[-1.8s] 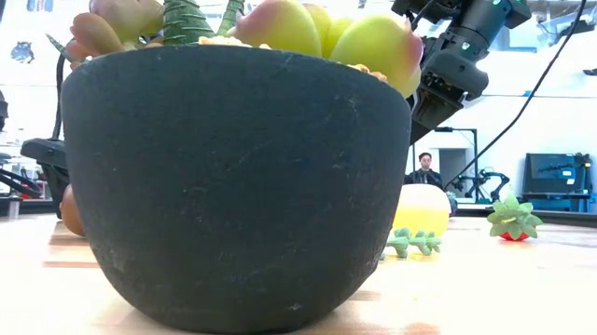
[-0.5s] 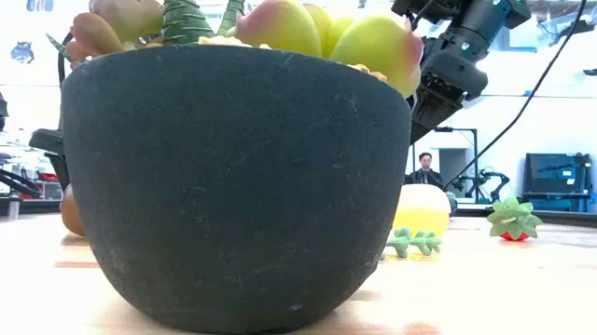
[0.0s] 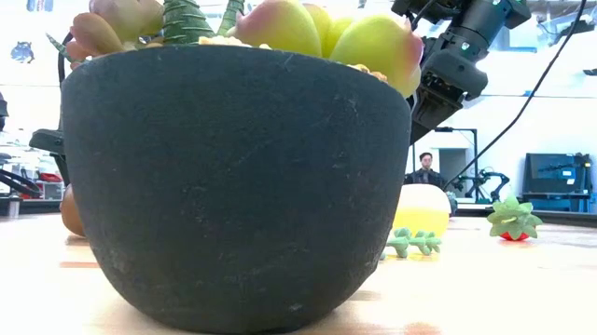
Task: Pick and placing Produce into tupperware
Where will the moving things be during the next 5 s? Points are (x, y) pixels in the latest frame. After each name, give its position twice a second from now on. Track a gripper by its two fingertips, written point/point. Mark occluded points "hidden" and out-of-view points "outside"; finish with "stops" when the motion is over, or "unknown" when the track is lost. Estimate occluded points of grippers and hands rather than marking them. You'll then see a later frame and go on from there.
robot's left gripper: (90, 203)/(79, 207) (91, 203)/(80, 207) (94, 204)/(81, 208) (94, 204)/(81, 209) (94, 204)/(80, 209) (94, 203)/(80, 209) (89, 209)/(74, 216) (89, 210)/(75, 215) (88, 210)/(77, 214) (123, 197)/(114, 200) (192, 159)/(186, 159)

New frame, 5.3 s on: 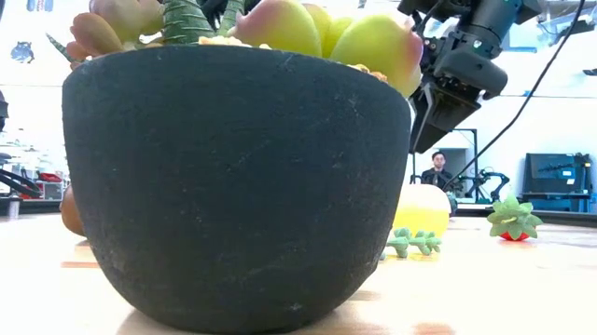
robot's left gripper: (226, 141)/(221, 141) (281, 119)/(278, 119) (301, 152)/(299, 153) (296, 183)/(294, 185) (295, 184)/(293, 186) (283, 175)/(277, 179) (251, 149)/(244, 151) (221, 104)/(219, 104) (201, 86)/(202, 81) (202, 90)/(204, 85) (202, 91)/(204, 85)
robot's right gripper: (418, 151)/(410, 152) (424, 150)/(414, 151) (438, 151)/(425, 152) (440, 150)/(426, 152) (439, 150)/(426, 152) (444, 156)/(432, 154) (459, 165)/(450, 157) (463, 163)/(462, 154) (437, 132)/(450, 134) (429, 178)/(449, 178) (419, 199)/(447, 197)

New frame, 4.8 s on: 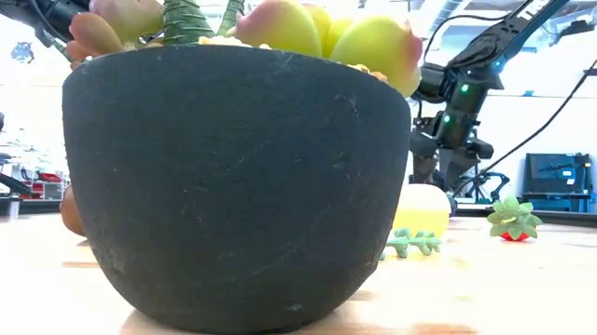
purple toy eggplant: (441, 204) (441, 204) (441, 204) (441, 204) (441, 204) (439, 202) (430, 194) (413, 181) hidden hidden hidden
robot's right gripper: (418, 186)/(444, 186) (423, 211)/(451, 208) (428, 219)/(451, 216) (429, 219)/(449, 216) (430, 219)/(446, 216) (426, 219)/(441, 216) (416, 212)/(431, 209) (395, 195)/(409, 193) (356, 148)/(366, 150) (347, 130)/(354, 133) (334, 153)/(340, 153)

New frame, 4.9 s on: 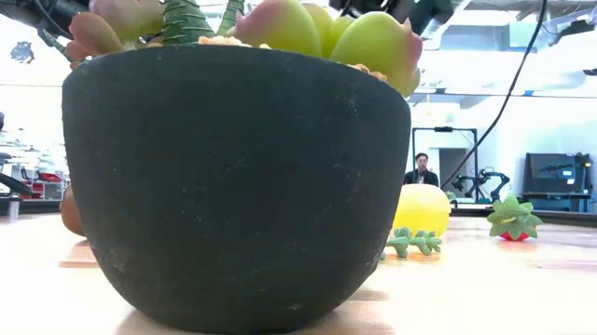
robot's left gripper: (205, 84)/(207, 75) (205, 84)/(207, 76) (205, 84)/(207, 76) (205, 84)/(207, 76) (205, 84)/(207, 76) (203, 88)/(200, 77) (185, 107)/(179, 95) (195, 119)/(205, 113) (229, 157)/(240, 154) (232, 149)/(242, 146) (229, 154)/(239, 147)
robot's right gripper: (329, 134)/(337, 137) (337, 181)/(342, 178) (337, 181)/(342, 178) (337, 181)/(342, 178) (336, 181)/(342, 178) (365, 161)/(364, 160) (424, 148)/(417, 142) (433, 157)/(438, 140) (456, 172)/(469, 152) (465, 169)/(483, 162) (471, 148)/(491, 154)

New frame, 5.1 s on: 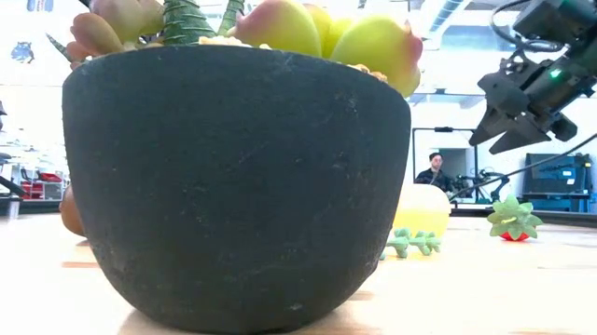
robot's left gripper: (229, 154)/(240, 146) (231, 188)/(243, 182) (243, 189)/(254, 183) (242, 203)/(253, 198) (224, 214)/(232, 209) (218, 216)/(225, 213) (223, 208)/(230, 205) (236, 182)/(241, 177) (282, 144)/(285, 136) (297, 161)/(298, 157) (303, 165)/(305, 161)

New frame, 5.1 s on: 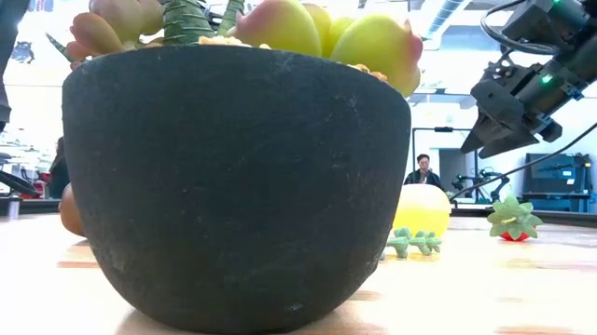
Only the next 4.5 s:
robot's left gripper: (305, 164)/(306, 160) (307, 161)/(309, 158) (304, 184)/(306, 182) (304, 187)/(305, 185) (304, 187)/(306, 184) (287, 130)/(282, 123) (185, 115)/(168, 102) (155, 83)/(140, 78) (145, 95)/(147, 81) (159, 122)/(160, 106)
robot's right gripper: (463, 152)/(480, 156) (463, 152)/(480, 156) (463, 153)/(480, 157) (463, 155)/(480, 158) (463, 155)/(480, 158) (463, 155)/(480, 159) (464, 155)/(480, 159) (464, 156)/(480, 159) (446, 140)/(458, 143) (442, 139)/(446, 142)

